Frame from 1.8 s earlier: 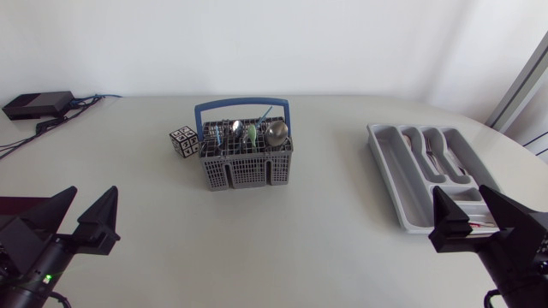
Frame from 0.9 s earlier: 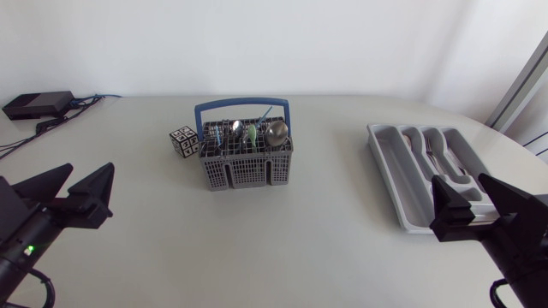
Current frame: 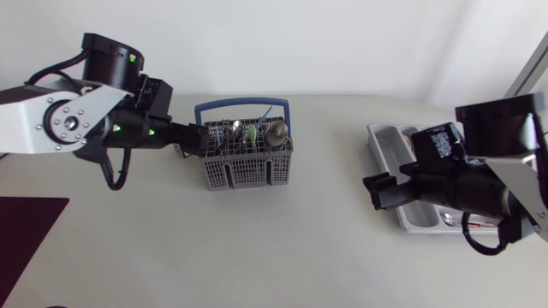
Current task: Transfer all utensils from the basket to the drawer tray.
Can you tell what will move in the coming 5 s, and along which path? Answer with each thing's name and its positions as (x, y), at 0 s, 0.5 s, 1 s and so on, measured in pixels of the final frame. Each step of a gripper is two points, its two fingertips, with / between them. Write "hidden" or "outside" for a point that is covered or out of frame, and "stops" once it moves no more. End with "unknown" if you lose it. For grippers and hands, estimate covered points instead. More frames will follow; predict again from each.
blue straw: (221, 152) (221, 152) (221, 152) (215, 140) (228, 111) (252, 124) (268, 139) (268, 152) (317, 155) (356, 169) (388, 186)
robot's left gripper: (175, 130)/(210, 139) (205, 124)/(228, 130) (220, 125)/(223, 126) (214, 103)/(214, 103) (212, 23)/(212, 24) (260, 79)/(260, 79) (271, 86)/(271, 86) (266, 84)/(269, 84) (226, 3)/outside (257, 77)/(275, 85) (262, 90)/(277, 104)
robot's right gripper: (362, 183)/(401, 171) (337, 188)/(370, 173) (327, 192)/(360, 174) (320, 197)/(351, 176) (305, 195)/(337, 169) (267, 166)/(299, 137) (259, 163)/(278, 146) (263, 161)/(264, 160) (302, 180)/(303, 179) (392, 156)/(393, 155) (411, 189)/(415, 189)

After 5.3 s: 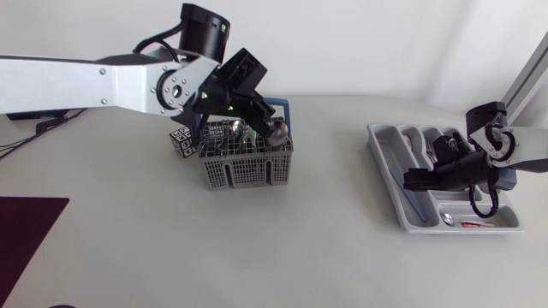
blue straw: (253, 130) (253, 130) (252, 124) (248, 95) (263, 97) (293, 123) (335, 135) (377, 148) (410, 163) (409, 189) (408, 194)
robot's left gripper: (263, 96)/(277, 111) (271, 107)/(278, 115) (269, 107)/(269, 107) (256, 55)/(256, 55) (277, 37)/(277, 37) (295, 73)/(295, 73) (294, 76)/(297, 75) (256, 20)/(273, 7) (235, 104)/(254, 112) (239, 141)/(256, 157) (249, 143)/(266, 160)
robot's right gripper: (403, 189)/(423, 189) (396, 189)/(423, 189) (391, 188)/(418, 187) (378, 177)/(406, 172) (315, 154)/(343, 140) (277, 139)/(297, 130) (281, 138)/(282, 137) (328, 158)/(329, 158) (407, 179)/(408, 179) (399, 193)/(414, 192) (339, 163)/(358, 158)

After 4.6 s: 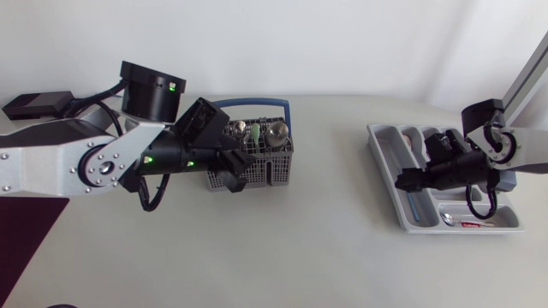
large metal spoon: (273, 146) (273, 146) (273, 146) (273, 146) (276, 134) (279, 122) (285, 127) (295, 158) (294, 171) (296, 177) (293, 167)
robot's left gripper: (242, 143)/(258, 160) (250, 147)/(266, 165) (251, 152)/(267, 172) (251, 154)/(267, 173) (252, 153)/(267, 173) (249, 152)/(265, 174) (249, 147)/(267, 171) (262, 161)/(277, 189) (284, 173)/(295, 201) (286, 186)/(291, 201) (290, 195)/(291, 199)
robot's right gripper: (393, 187)/(411, 186) (325, 156)/(344, 151) (275, 132)/(294, 130) (271, 131)/(273, 130) (268, 115)/(268, 115) (269, 99)/(269, 99) (298, 84)/(299, 84) (307, 137)/(307, 137) (307, 155)/(307, 155) (311, 161)/(311, 161) (313, 167)/(313, 167)

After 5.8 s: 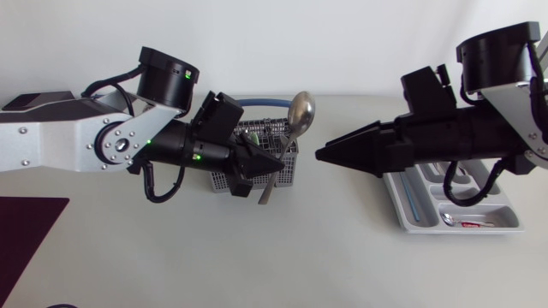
large metal spoon: (288, 146) (289, 145) (289, 143) (303, 141) (348, 139) (421, 140) (438, 143) (425, 150) (417, 153) stops
robot's left gripper: (286, 167)/(286, 167) (289, 164)/(289, 164) (290, 162)/(290, 162) (291, 159)/(291, 159) (273, 136)/(273, 136) (259, 129)/(282, 153) (256, 129)/(279, 154) (254, 130)/(276, 156) (250, 129)/(273, 156) (236, 119)/(262, 147) (216, 144)/(238, 172)
robot's right gripper: (313, 155)/(325, 148) (286, 150)/(300, 145) (278, 144)/(284, 142) (279, 142)/(279, 142) (345, 135)/(345, 135) (424, 131)/(424, 131) (438, 143)/(438, 143) (422, 144)/(422, 144) (410, 147)/(423, 146) (363, 138)/(391, 131) (324, 159)/(351, 147)

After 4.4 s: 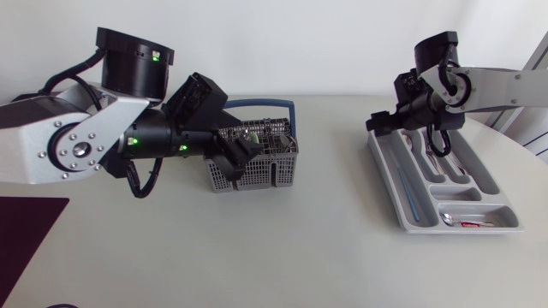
small metal spoon: (243, 145) (243, 145) (243, 145) (243, 145) (243, 145) (244, 144) (244, 143) (237, 130) (242, 134) (263, 166) (279, 181)
robot's left gripper: (240, 120)/(266, 149) (216, 135)/(239, 162) (216, 127)/(238, 153) (215, 137)/(232, 156) (221, 144)/(229, 153) (223, 148)/(224, 150) (224, 133)/(224, 133) (216, 102)/(216, 103) (232, 115)/(233, 115) (256, 158)/(256, 158) (263, 156)/(263, 156)
robot's right gripper: (376, 131)/(404, 125) (326, 155)/(354, 143) (320, 164)/(347, 151) (320, 164)/(348, 151) (321, 163)/(349, 150) (323, 168)/(351, 155) (325, 168)/(353, 155) (323, 162)/(352, 149) (299, 159)/(327, 143) (272, 181)/(299, 159) (264, 177)/(279, 163)

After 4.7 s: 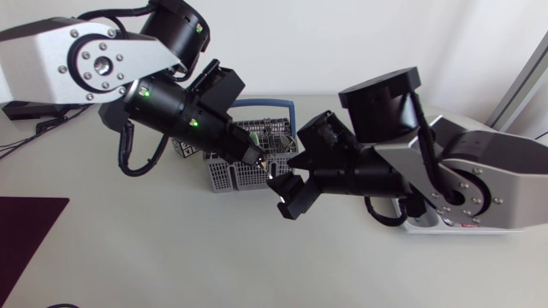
small metal spoon: (271, 179) (283, 182) (295, 185) (307, 188) (379, 196) (451, 204) (466, 210) (467, 216) (467, 221) stops
robot's left gripper: (260, 156)/(260, 156) (264, 156)/(264, 157) (265, 150)/(265, 151) (227, 97)/(227, 97) (199, 131)/(221, 145) (196, 137)/(214, 150) (193, 148)/(209, 161) (195, 145)/(212, 158) (203, 143)/(217, 155) (203, 143)/(214, 151) (208, 147)/(213, 151)
robot's right gripper: (266, 185)/(289, 165) (264, 174)/(274, 165) (266, 171)/(266, 171) (297, 192)/(297, 191) (389, 210)/(389, 210) (441, 208)/(441, 207) (470, 220)/(470, 220) (470, 219)/(467, 203) (406, 189)/(407, 160) (311, 187)/(319, 160) (282, 195)/(292, 170)

